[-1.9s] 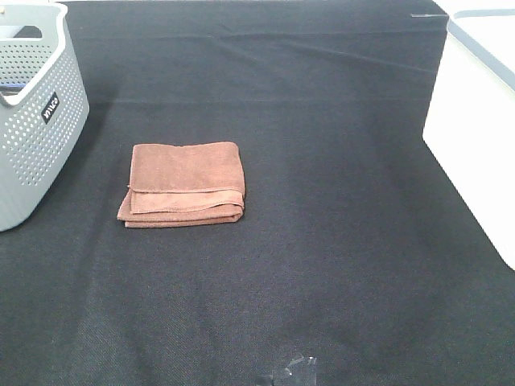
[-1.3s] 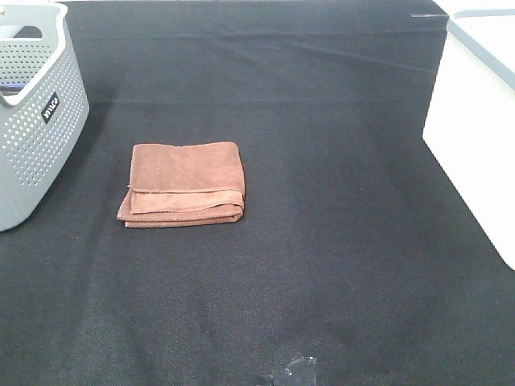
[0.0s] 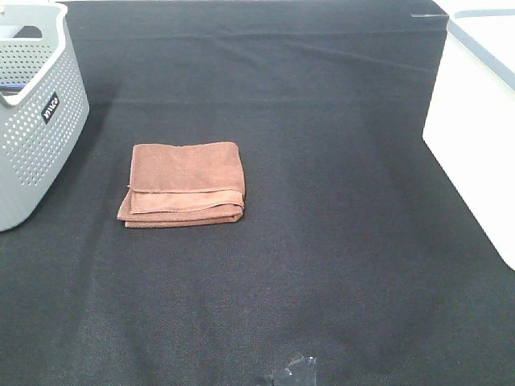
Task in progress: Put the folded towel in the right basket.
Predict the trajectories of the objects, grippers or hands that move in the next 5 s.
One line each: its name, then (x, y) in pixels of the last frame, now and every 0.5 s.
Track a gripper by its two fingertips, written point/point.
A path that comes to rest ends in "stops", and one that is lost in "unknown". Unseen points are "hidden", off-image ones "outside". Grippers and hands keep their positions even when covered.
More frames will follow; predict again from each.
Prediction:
folded brown towel: (184, 184) (184, 184) (184, 184) (184, 184) (184, 184) (184, 184) (184, 184) (184, 184) (184, 184) (184, 184) (174, 185)
black robot gripper: outside outside outside outside outside outside outside (245, 106)/(294, 146) (206, 133)/(251, 166) (218, 149)/(263, 177) (168, 154)/(215, 181)

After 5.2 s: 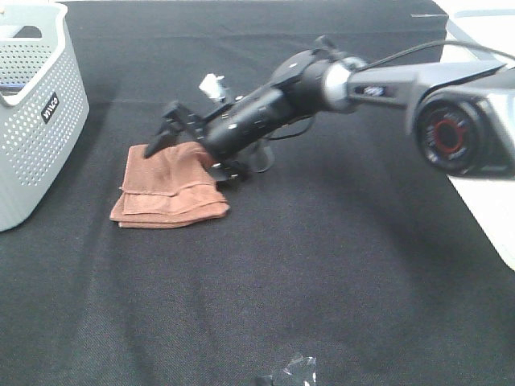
folded brown towel: (169, 186) (140, 190) (200, 125) (276, 42) hidden hidden hidden hidden hidden hidden hidden
black robot gripper: (146, 156)/(194, 182) (141, 184)/(158, 190) outside outside outside outside outside outside outside outside outside

